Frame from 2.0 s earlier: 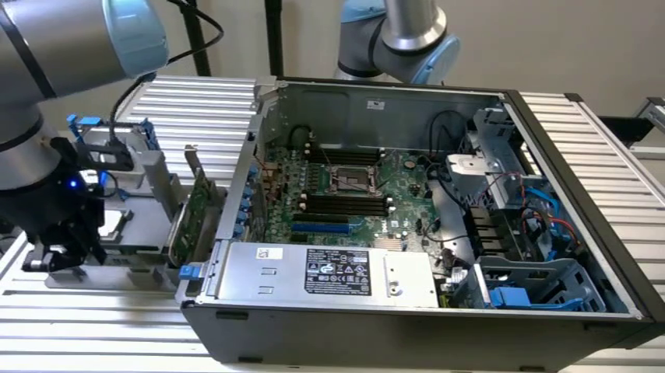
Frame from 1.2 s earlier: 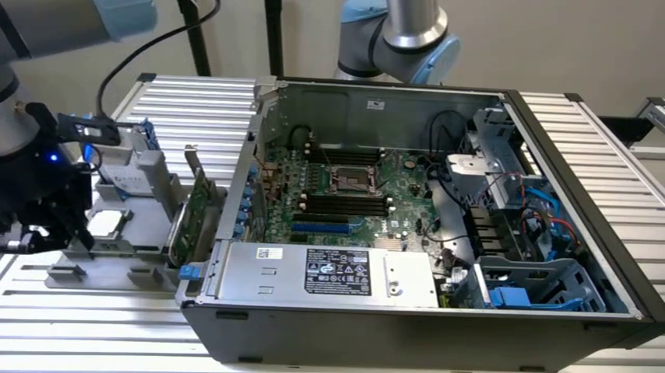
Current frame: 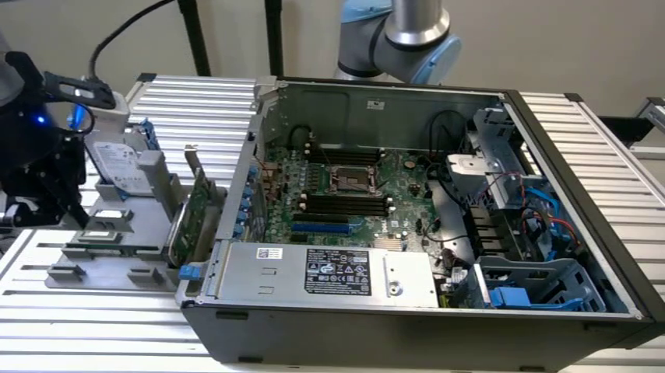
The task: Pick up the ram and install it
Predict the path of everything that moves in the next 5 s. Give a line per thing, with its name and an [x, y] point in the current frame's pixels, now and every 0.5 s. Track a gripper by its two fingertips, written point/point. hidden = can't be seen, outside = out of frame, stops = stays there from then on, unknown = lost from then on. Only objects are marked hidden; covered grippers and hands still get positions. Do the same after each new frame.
green RAM module: [71, 223] [80, 213] [90, 204] [101, 195] [113, 185] [128, 176] [147, 172] [167, 170] [188, 169] [210, 169] [232, 169]
gripper: [78, 222]/[78, 222] [87, 213]/[87, 213] [97, 203]/[97, 203] [106, 193]/[106, 193] [118, 183]/[118, 183] [135, 173]/[135, 173] [155, 168]/[155, 168] [176, 167]/[176, 167] [198, 166]/[198, 166] [219, 167]/[219, 167] [241, 167]/[241, 167]

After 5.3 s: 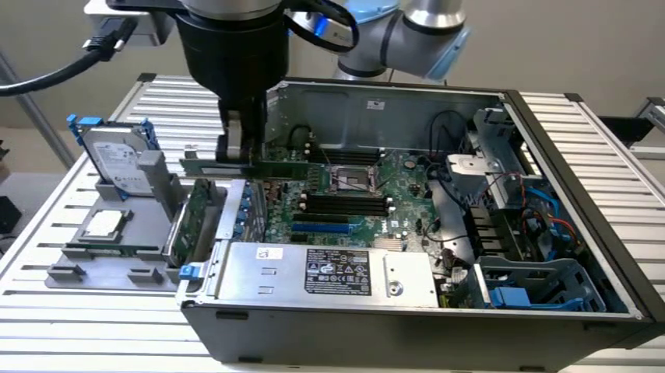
green RAM module: [244, 169] [266, 169] [285, 168] [300, 164] [316, 161] [323, 155] [326, 148] [330, 143] [335, 139] [339, 140] [342, 141]
gripper: [253, 167]/[253, 167] [274, 167]/[274, 167] [294, 168]/[294, 168] [314, 167]/[314, 167] [327, 163]/[327, 163] [330, 156]/[330, 156] [332, 149]/[332, 149] [334, 144]/[334, 144] [339, 140]/[339, 140] [350, 141]/[350, 141] [354, 144]/[354, 144]

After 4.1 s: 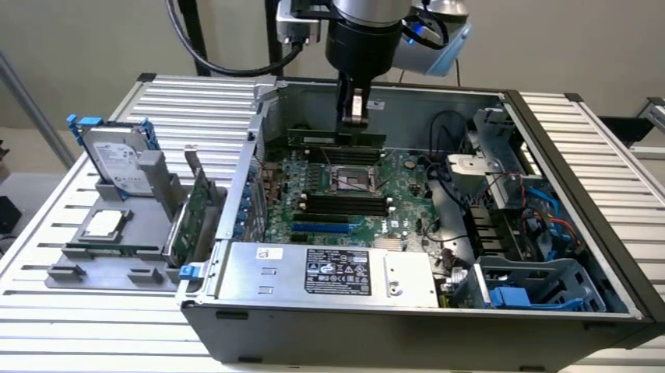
green RAM module: [337, 139] [340, 140] [343, 141] [346, 142] [350, 143] [350, 145] [349, 148] [349, 151] [348, 154] [348, 159] [348, 164]
gripper: [341, 140]/[341, 140] [352, 142]/[352, 142] [354, 145]/[354, 145] [354, 145]/[354, 145] [354, 145]/[354, 145] [354, 145]/[354, 145] [354, 146]/[354, 146] [353, 151]/[353, 151] [352, 156]/[352, 156] [352, 161]/[352, 161] [352, 165]/[352, 165]

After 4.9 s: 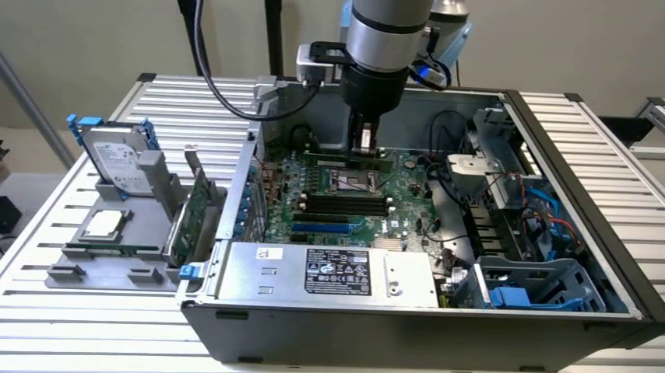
green RAM module: [348, 163] [348, 167] [348, 172] [348, 177] [348, 181] [348, 184] [348, 188] [348, 191] [348, 194] stops
gripper: [352, 164]/[352, 164] [352, 169]/[352, 169] [352, 174]/[352, 174] [352, 178]/[352, 178] [352, 182]/[352, 182] [351, 186]/[351, 186] [351, 190]/[351, 190] [352, 192]/[352, 192] [352, 195]/[352, 195] stops

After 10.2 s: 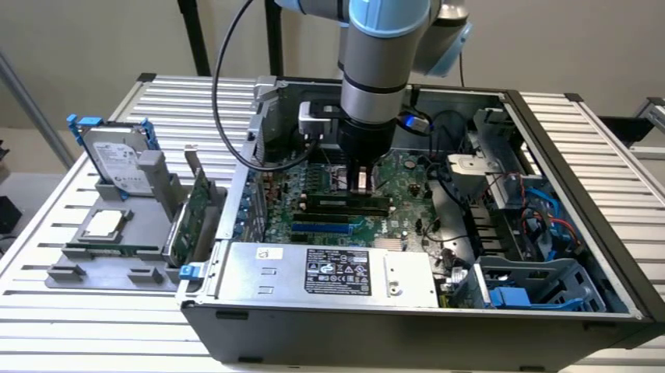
gripper: [352, 204]/[352, 204] [351, 204]/[351, 204] [351, 205]/[351, 205] [351, 182]/[353, 220] [352, 178]/[354, 216] [350, 174]/[352, 209] [350, 196]/[350, 196] stops

